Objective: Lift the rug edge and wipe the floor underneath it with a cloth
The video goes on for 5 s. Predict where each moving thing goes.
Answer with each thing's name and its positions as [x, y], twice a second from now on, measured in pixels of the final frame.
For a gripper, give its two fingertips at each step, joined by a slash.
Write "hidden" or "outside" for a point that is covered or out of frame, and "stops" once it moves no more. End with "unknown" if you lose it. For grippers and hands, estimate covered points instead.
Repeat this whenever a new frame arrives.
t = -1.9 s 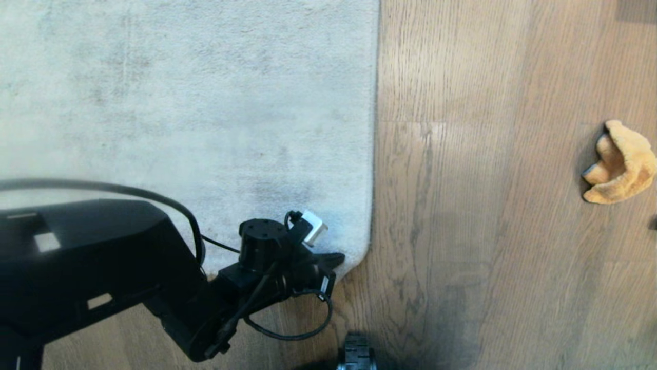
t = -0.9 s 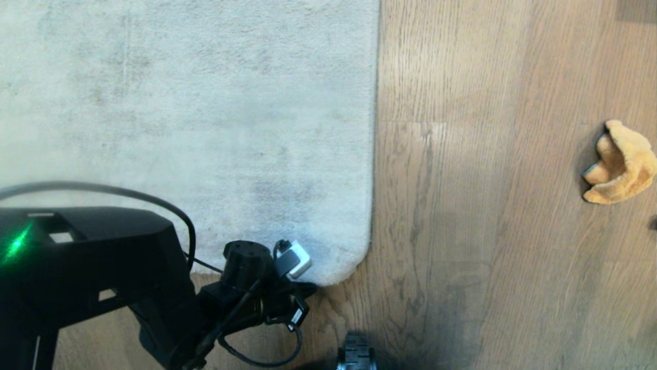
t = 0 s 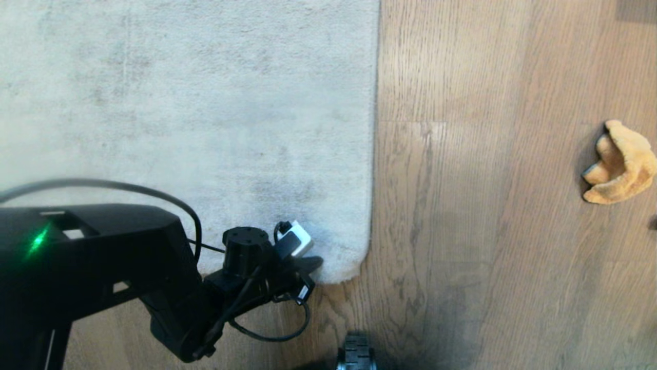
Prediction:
robot's left gripper: [321, 262]/[322, 263] [326, 265]/[327, 266] [336, 273]/[337, 274] [335, 283]/[336, 284] [330, 283]/[330, 284] [324, 274]/[325, 275] [324, 270]/[324, 271] [312, 267]/[313, 268] [257, 277]/[258, 278] [159, 276]/[161, 277] [75, 326]/[77, 326]

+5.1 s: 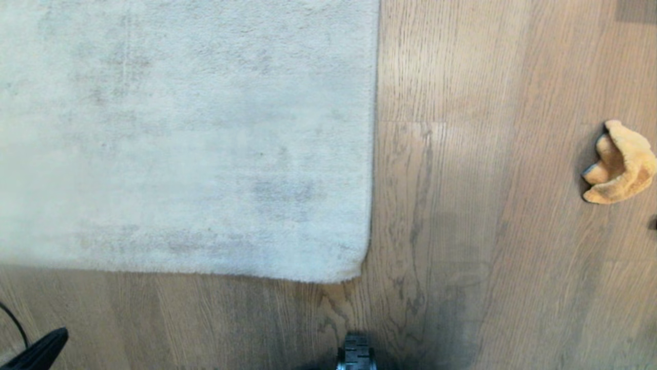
robot's left gripper: [67, 332]/[69, 332] outside outside stops

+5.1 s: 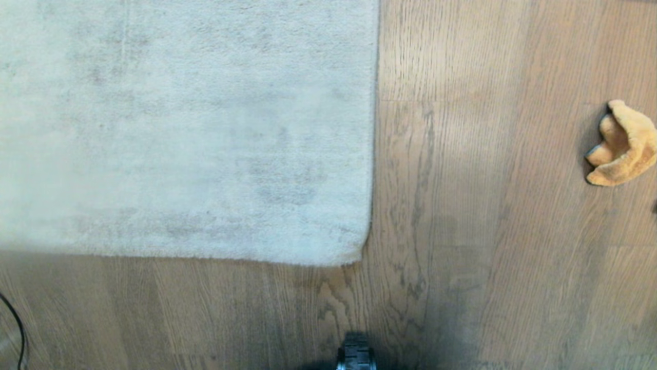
light grey rug: [188, 128] [187, 130] [186, 131] [186, 133] [184, 137] [183, 141] [183, 147] [188, 157] [195, 169] [201, 181] [206, 193]

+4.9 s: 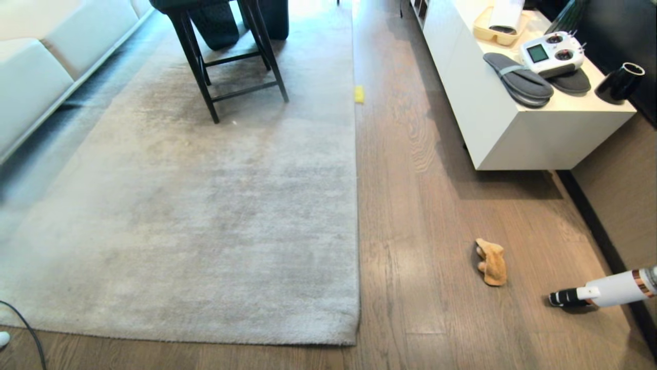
light grey rug: [205, 191] [208, 205] [211, 220] [214, 231] [214, 234] [215, 234] [215, 234] [215, 234] [218, 238] [222, 243] [225, 247]

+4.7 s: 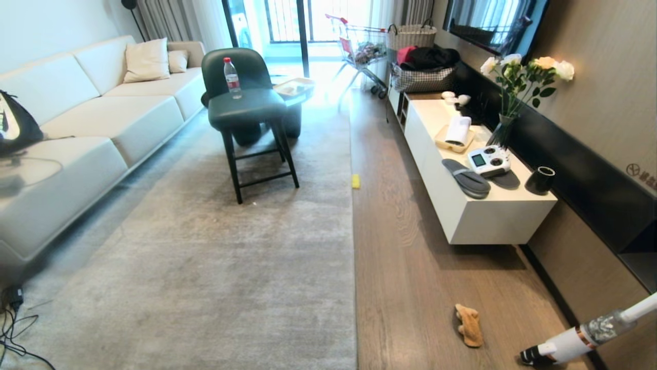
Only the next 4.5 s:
light grey rug: [223, 245] [227, 248] [230, 251] [233, 254] [236, 256] stops

